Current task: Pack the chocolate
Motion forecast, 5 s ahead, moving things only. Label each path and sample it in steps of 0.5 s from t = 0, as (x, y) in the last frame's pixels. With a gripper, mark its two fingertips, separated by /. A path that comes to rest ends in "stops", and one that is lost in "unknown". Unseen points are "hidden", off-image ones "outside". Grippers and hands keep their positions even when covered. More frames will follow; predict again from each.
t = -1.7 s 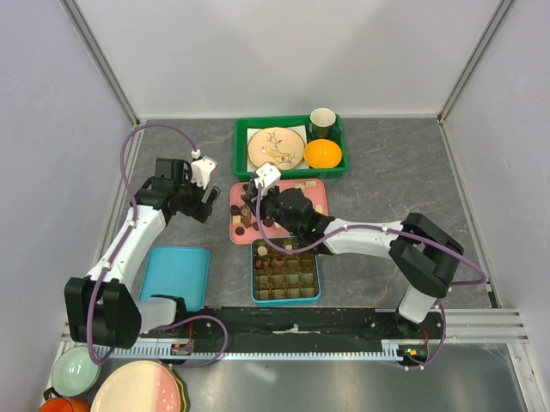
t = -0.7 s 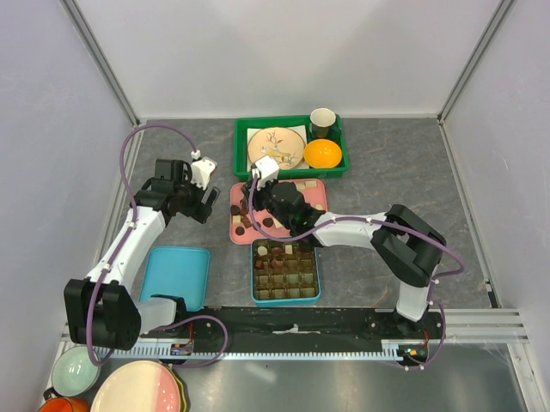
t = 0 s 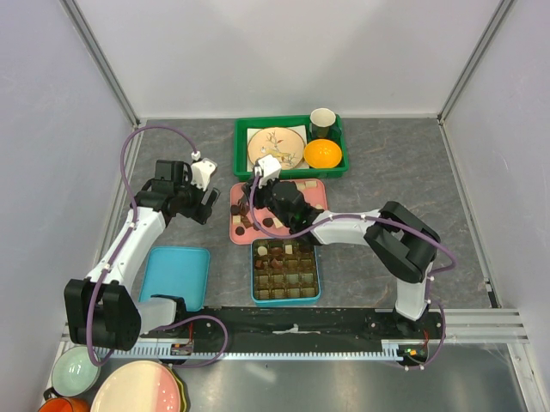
metal tongs: (249, 189) (260, 186) (264, 185) (262, 182) (260, 183) (264, 187) (277, 188) (289, 189) (295, 207) (295, 224) (296, 219)
brown square chocolate: (245, 212) (254, 210) (258, 209) (258, 208) (257, 208) (259, 209) (270, 210) (280, 211) (287, 233) (290, 253) (292, 262)
robot's right gripper: (243, 186)/(255, 180) (253, 185)/(265, 178) (259, 182)/(271, 176) (254, 181)/(266, 173) (253, 184)/(266, 176) (253, 188)/(265, 180) (256, 186)/(264, 181) (279, 183)/(287, 178) (289, 228)/(295, 221) (285, 236)/(293, 227) (287, 233)/(294, 225)

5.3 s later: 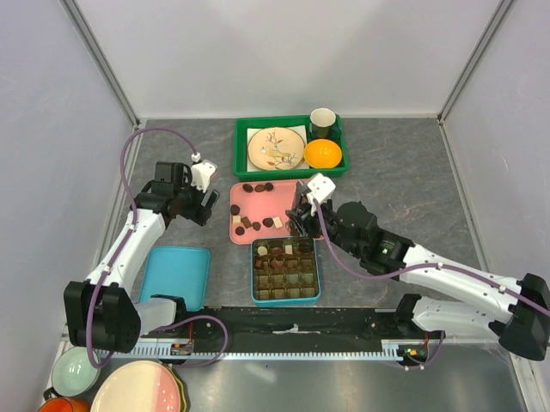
metal tongs: (297, 210) (284, 189) (277, 191) (276, 193) (279, 195) (281, 194) (281, 186) (281, 179) (281, 174) (283, 187) (284, 199)
dark round chocolate: (267, 222) (267, 222) (267, 222) (267, 222) (268, 222) (269, 222) (271, 219) (274, 217) (276, 215) stops
robot's right gripper: (287, 211)/(293, 205) (278, 192)/(287, 185) (269, 193)/(279, 185) (269, 195)/(279, 187) (276, 197)/(287, 190) (273, 199)/(283, 192) (282, 192)/(292, 186) (279, 183)/(289, 177) (276, 180)/(285, 174) (277, 182)/(287, 176) (275, 201)/(284, 194)

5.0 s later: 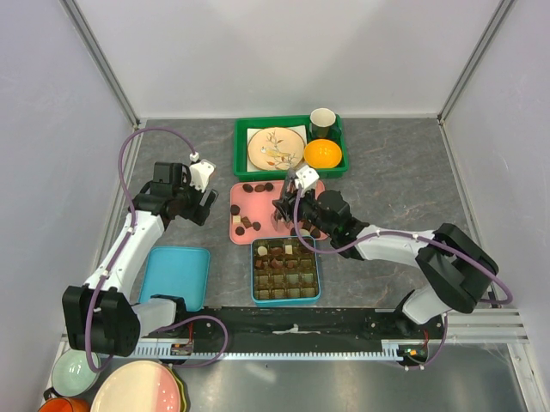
metal tongs: (284, 199) (285, 193) (285, 187) (286, 189) (287, 191) (280, 192) (271, 192) (263, 185) (258, 180) (258, 177) (261, 175)
white rectangular chocolate: (288, 219) (291, 217) (294, 216) hidden hidden hidden (298, 214) stops
robot's left gripper: (185, 200)/(208, 213) (185, 200)/(208, 213) (184, 199)/(207, 213) (184, 199)/(207, 213) (184, 199)/(206, 213) (184, 197)/(206, 211) (195, 173)/(217, 186) (240, 185)/(247, 204) (253, 199)/(246, 225) (259, 211)/(255, 223) (259, 209)/(256, 220)
robot's right gripper: (274, 200)/(283, 193) (281, 201)/(290, 194) (279, 194)/(289, 188) (278, 191)/(286, 185) (277, 193)/(285, 187) (274, 191)/(279, 186) (263, 193)/(267, 188) (253, 199)/(254, 193) (245, 190)/(245, 187) (243, 181)/(242, 177) (244, 186)/(243, 181)

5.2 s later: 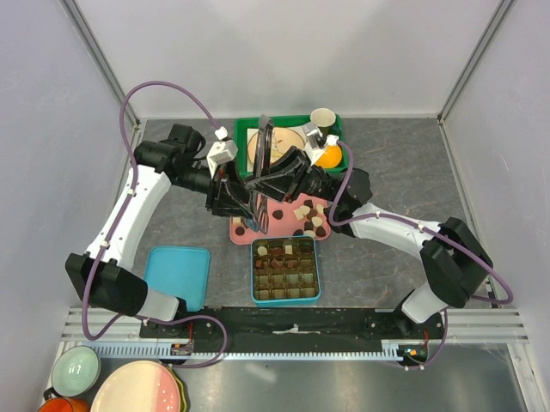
metal tongs: (261, 174) (267, 172) (272, 174) (271, 176) (270, 177) (268, 177) (265, 175) (260, 169) (259, 167) (262, 170) (265, 173)
robot's left gripper: (257, 203)/(254, 215) (254, 209)/(254, 209) (254, 209)/(254, 209) (252, 209)/(252, 209) (249, 212)/(249, 212) (247, 213)/(247, 213) (243, 210)/(243, 210) (240, 206)/(240, 206) (240, 203)/(240, 203) (243, 209)/(243, 209) (244, 213)/(244, 213)
robot's right gripper: (246, 184)/(245, 179) (247, 183)/(246, 177) (257, 195)/(257, 166) (265, 193)/(274, 163) (263, 192)/(268, 163) (257, 193)/(258, 165) (253, 192)/(257, 167) (252, 191)/(260, 167) (259, 203)/(266, 180) (268, 178)/(278, 149) (260, 188)/(260, 163)

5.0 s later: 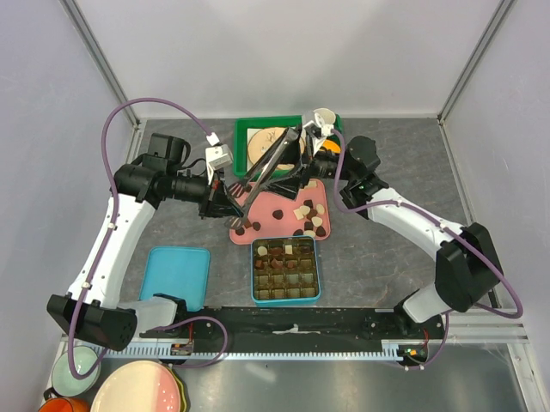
metal tongs: (265, 173) (264, 173) (264, 173) (264, 173) (264, 174) (264, 176) (266, 170) (274, 179) (279, 184) (264, 191) (272, 187)
robot's left gripper: (244, 213)/(244, 213) (244, 212)/(244, 212) (244, 211)/(244, 211) (244, 210)/(244, 210) (244, 212)/(244, 212) (243, 212)/(243, 212) (242, 198)/(247, 220) (206, 161)/(229, 181) (214, 162)/(236, 176) (245, 159)/(265, 176) (246, 159)/(266, 175)
robot's right gripper: (260, 186)/(261, 160) (261, 189)/(259, 166) (259, 189)/(256, 169) (256, 185)/(255, 165) (255, 183)/(255, 164) (255, 181)/(254, 177) (258, 174)/(258, 174) (266, 184)/(266, 184) (273, 192)/(273, 192) (257, 192)/(258, 192) (255, 192)/(257, 190)

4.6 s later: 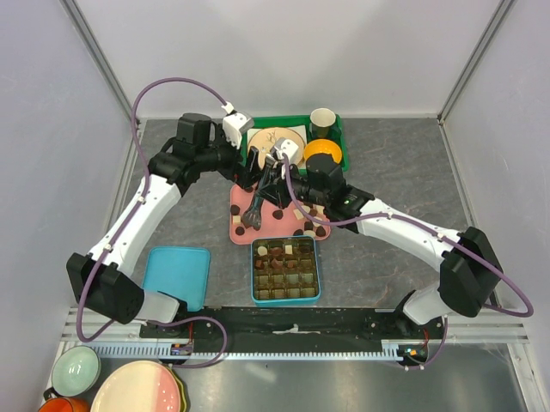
metal tongs: (262, 191) (273, 187) (285, 182) (296, 177) (298, 184) (299, 191) (299, 191) (300, 192) (304, 195) (309, 200) (314, 205)
white rectangular chocolate: (298, 214) (298, 214) (298, 214) (298, 214) (298, 214) (298, 214) (298, 214) (297, 214) (299, 218) (302, 224) (305, 231)
robot's left gripper: (245, 159)/(265, 176) (246, 159)/(266, 176) (240, 156)/(262, 172) (217, 180)/(240, 193) (214, 194)/(236, 207) (213, 191)/(235, 205) (213, 191)/(235, 205) (212, 190)/(235, 205) (212, 190)/(234, 205) (211, 191)/(233, 206) (212, 195)/(233, 208)
robot's right gripper: (257, 191)/(257, 191) (255, 192)/(257, 190) (262, 189)/(264, 186) (292, 176)/(296, 174) (294, 184)/(303, 179) (295, 189)/(304, 185) (297, 192)/(306, 188) (297, 191)/(308, 186) (295, 193)/(303, 189) (300, 185)/(305, 183) (310, 205)/(315, 202)

